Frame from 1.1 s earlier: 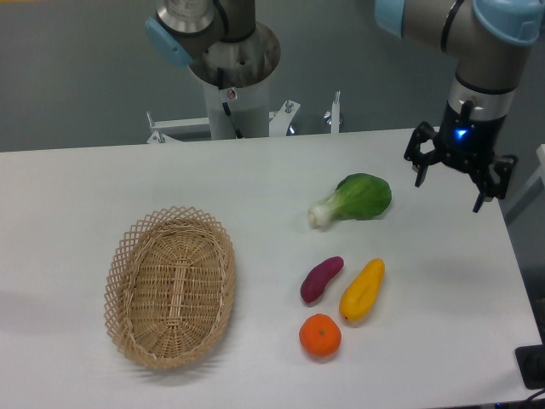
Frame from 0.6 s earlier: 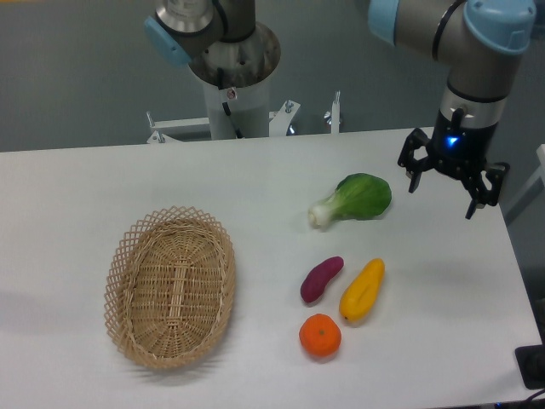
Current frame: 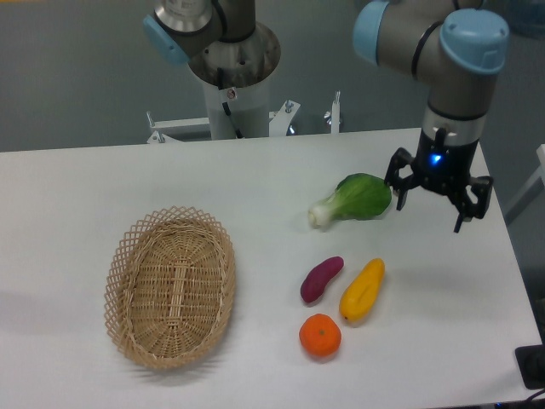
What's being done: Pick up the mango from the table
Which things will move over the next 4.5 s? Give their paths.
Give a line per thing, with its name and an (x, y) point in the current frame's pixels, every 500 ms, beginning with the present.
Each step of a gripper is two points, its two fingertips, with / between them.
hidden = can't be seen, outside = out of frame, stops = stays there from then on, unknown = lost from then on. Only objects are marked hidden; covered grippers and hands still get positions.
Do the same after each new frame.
yellow mango: (362, 291) (362, 291) (362, 291) (362, 291) (362, 291) (369, 288) (376, 285) (375, 265) (364, 224) (354, 209)
gripper: (460, 224)/(407, 204) (426, 268)/(376, 249) (401, 305)/(354, 286) (386, 305)/(342, 287) (381, 301)/(338, 284) (373, 301)/(346, 290) (375, 301)/(353, 292) (399, 284)/(373, 275) (376, 232)/(349, 221) (367, 217)/(340, 205)

